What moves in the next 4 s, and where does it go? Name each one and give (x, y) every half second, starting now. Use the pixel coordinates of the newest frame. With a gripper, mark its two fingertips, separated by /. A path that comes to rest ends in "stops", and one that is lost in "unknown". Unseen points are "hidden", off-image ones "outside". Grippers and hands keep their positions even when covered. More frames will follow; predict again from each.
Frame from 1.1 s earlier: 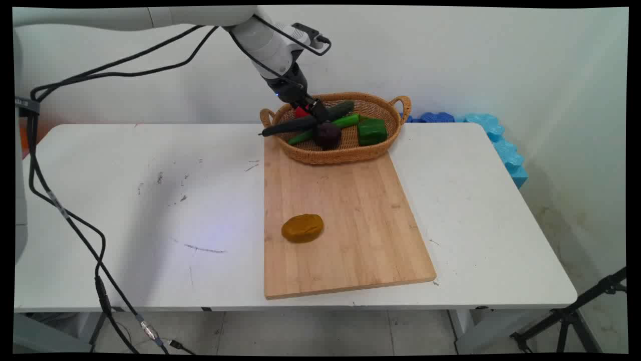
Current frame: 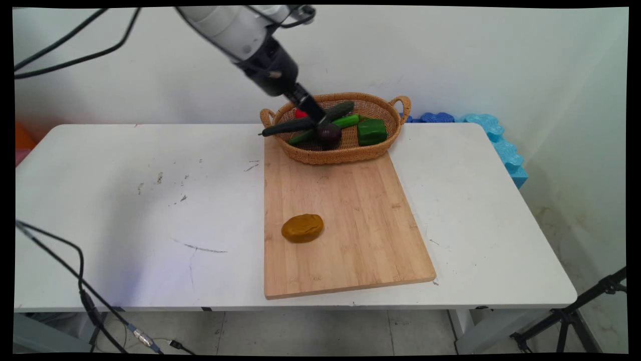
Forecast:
brown potato: (302, 228) (302, 228) (302, 228) (302, 228) (302, 228) (311, 219) (322, 186) (331, 134) (333, 113)
robot gripper: (322, 124)/(324, 115) (289, 178)/(298, 175) (283, 228)/(294, 223) (297, 238)/(304, 232) (306, 243)/(311, 234) (315, 232)/(320, 222) (327, 196)/(331, 185) (339, 141)/(340, 129) (343, 119)/(342, 107)

